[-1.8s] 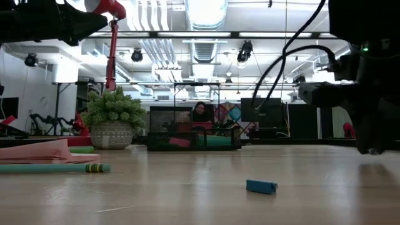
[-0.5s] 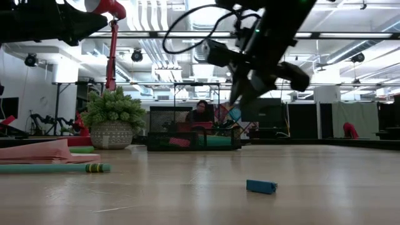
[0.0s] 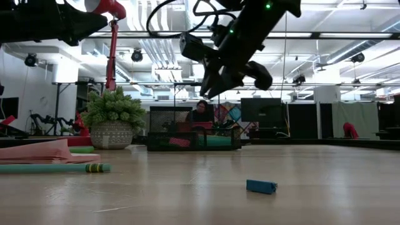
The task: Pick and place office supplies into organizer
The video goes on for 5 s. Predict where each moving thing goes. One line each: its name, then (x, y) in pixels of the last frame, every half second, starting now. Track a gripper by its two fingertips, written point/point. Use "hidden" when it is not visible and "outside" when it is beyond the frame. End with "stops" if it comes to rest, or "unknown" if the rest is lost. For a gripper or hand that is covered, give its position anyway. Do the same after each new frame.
black binder clip: (206, 97) (191, 103) (179, 112) (170, 127) (171, 130) (172, 131) (172, 131) (172, 131) (175, 137) (177, 141) (178, 142)
robot's right gripper: (203, 94)/(207, 95) (189, 101)/(192, 102) (178, 110)/(182, 110) (168, 119)/(172, 119) (170, 123)/(174, 124) (169, 124)/(173, 125) (169, 124)/(173, 125) (169, 124)/(173, 125) (167, 124)/(174, 125) (166, 124)/(175, 125) (162, 119)/(172, 120)

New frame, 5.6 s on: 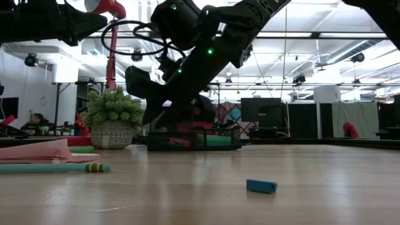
robot's right gripper: (146, 122)/(156, 125) (152, 108)/(163, 111) (164, 106)/(175, 109) (186, 104)/(197, 107) (207, 103)/(212, 107) (250, 102)/(233, 106) (287, 101)/(249, 100) (276, 104)/(241, 103) (282, 121)/(228, 115) (288, 181)/(235, 165) (293, 207)/(238, 187)

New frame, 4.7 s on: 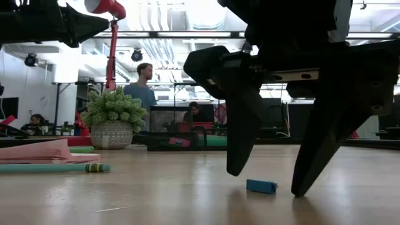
small blue block: (261, 187) (261, 187) (261, 187) (261, 187) (261, 187) (262, 186) (265, 184) (262, 180) (247, 173) (189, 133) (164, 121)
robot's right gripper: (288, 189)/(235, 171) (299, 209)/(240, 190) (297, 203)/(244, 192) (289, 202)/(249, 193) (277, 199)/(258, 195) (275, 198)/(260, 195) (275, 184)/(261, 182) (272, 179)/(258, 177) (255, 173)/(243, 171) (192, 127)/(185, 127) (170, 122)/(166, 121)

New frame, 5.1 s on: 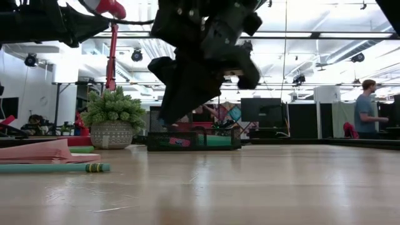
robot's right gripper: (167, 121)/(163, 120) (162, 115)/(160, 114) (167, 116)/(167, 116) (171, 118)/(171, 117) (172, 119)/(172, 119) (172, 120)/(172, 119) (172, 120)/(172, 119) (171, 120)/(173, 119) (194, 103)/(199, 105) (228, 101)/(230, 103) (247, 95)/(246, 97)

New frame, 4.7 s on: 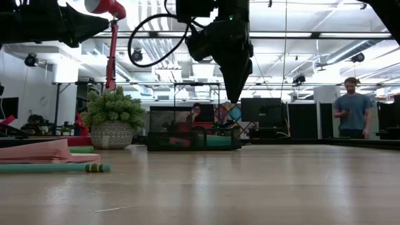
robot's right gripper: (233, 99)/(235, 102) (256, 90)/(254, 93) (317, 71)/(306, 77) (379, 49)/(355, 56) outside outside outside outside outside outside outside

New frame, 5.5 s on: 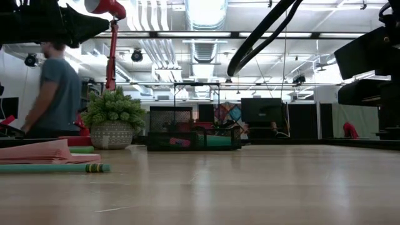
yellow pencil: hidden hidden hidden (373, 104) (277, 78) (226, 66) (193, 61) (177, 66) (177, 79) (179, 85) hidden
robot's right gripper: outside outside outside (352, 102)/(352, 102) (243, 58)/(243, 58) (193, 35)/(193, 35) (182, 29)/(182, 29) (170, 46)/(170, 46) (169, 53)/(169, 53) (169, 60)/(169, 61) (169, 64)/(170, 64)

